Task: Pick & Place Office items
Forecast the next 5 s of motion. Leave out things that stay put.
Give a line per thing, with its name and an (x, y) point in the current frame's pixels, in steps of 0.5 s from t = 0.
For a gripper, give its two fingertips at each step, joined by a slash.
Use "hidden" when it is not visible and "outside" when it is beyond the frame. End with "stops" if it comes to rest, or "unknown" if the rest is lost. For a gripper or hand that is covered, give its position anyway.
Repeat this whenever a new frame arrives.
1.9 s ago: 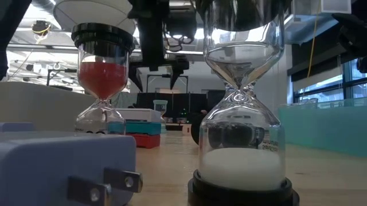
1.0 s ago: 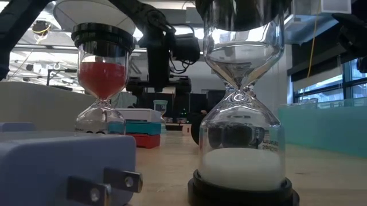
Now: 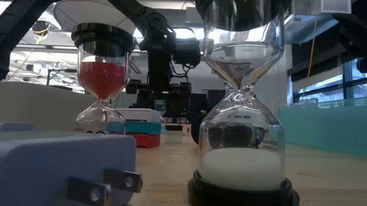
small teal hourglass: (160, 117) (143, 96) (127, 76) (108, 77) (89, 77) (78, 84) (78, 98) (79, 106) stops
robot's left gripper: (155, 111)/(166, 111) (147, 72)/(160, 74) (120, 64)/(135, 66) (99, 56)/(116, 58) (62, 64)/(82, 66) (65, 78)/(85, 81) (65, 87)/(85, 89) (66, 91)/(86, 93) (69, 94)/(91, 95) (67, 84)/(99, 86) (93, 55)/(123, 54)

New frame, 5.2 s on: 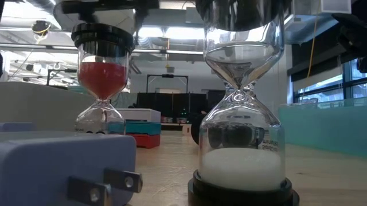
blue sand hourglass: (214, 129) (214, 129) (214, 129) (214, 129) (214, 129) (214, 129) (214, 129) (214, 129) (213, 129) (216, 107) (219, 84)
robot's left gripper: (112, 50)/(139, 47) (163, 55)/(183, 47) (194, 63)/(215, 53) (205, 90)/(228, 83) (193, 96)/(223, 89) (190, 124)/(232, 121) (204, 129)/(242, 126) (206, 138)/(241, 136) (212, 141)/(232, 141) (224, 104)/(243, 103) (231, 76)/(249, 73)

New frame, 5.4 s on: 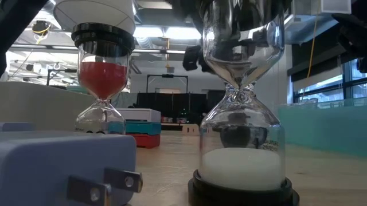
blue sand hourglass: (221, 66) (222, 78) (217, 100) (216, 113) stops
robot's left gripper: (229, 75)/(246, 73) (226, 86)/(242, 84) (219, 94)/(234, 92) (215, 99)/(230, 96) (213, 99)/(231, 96) (207, 81)/(233, 74) (189, 36)/(223, 16) (194, 40)/(233, 20) (206, 86)/(246, 61) (209, 127)/(254, 103) (208, 115)/(250, 92)

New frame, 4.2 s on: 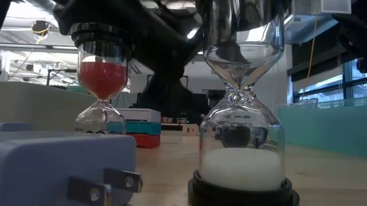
purple sand hourglass: (241, 135) (241, 135) (241, 135) (241, 135) (241, 135) (241, 135) (239, 135) (236, 113) (234, 91) (229, 76) (215, 87)
robot's left gripper: (210, 112)/(251, 86) (212, 113)/(254, 88) (206, 117)/(249, 94) (217, 118)/(265, 106) (220, 135)/(273, 133) (232, 132)/(263, 133) (238, 142)/(253, 142) (250, 110)/(263, 110) (247, 75)/(260, 74) (223, 74)/(235, 72) (192, 93)/(203, 91)

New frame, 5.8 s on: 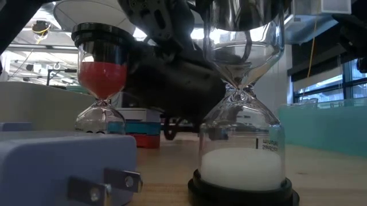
purple sand hourglass: (192, 106) (189, 112) stops
red sand hourglass: (102, 100) (102, 100) (91, 99) (76, 97) stops
robot's left gripper: (183, 108)/(194, 107) (183, 114)/(197, 113) (181, 111)/(202, 110) (180, 108)/(213, 106) (173, 103)/(206, 101) (176, 85)/(210, 87) (181, 70)/(211, 64) (174, 73)/(209, 70) (169, 86)/(203, 87) (173, 98)/(207, 99) (178, 99)/(207, 100)

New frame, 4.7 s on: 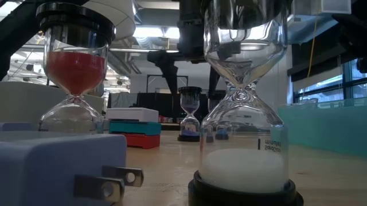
purple sand hourglass: (190, 114) (190, 114) (183, 103) hidden hidden hidden hidden hidden hidden hidden (176, 101)
robot's left gripper: (175, 98)/(209, 99) (180, 99)/(204, 99) (174, 96)/(194, 97) (160, 51)/(173, 51) (129, 46)/(141, 46) (132, 66)/(164, 62) (125, 96)/(158, 97) (117, 127)/(147, 136) (120, 137)/(146, 147) (129, 142)/(143, 146) (164, 116)/(176, 118)

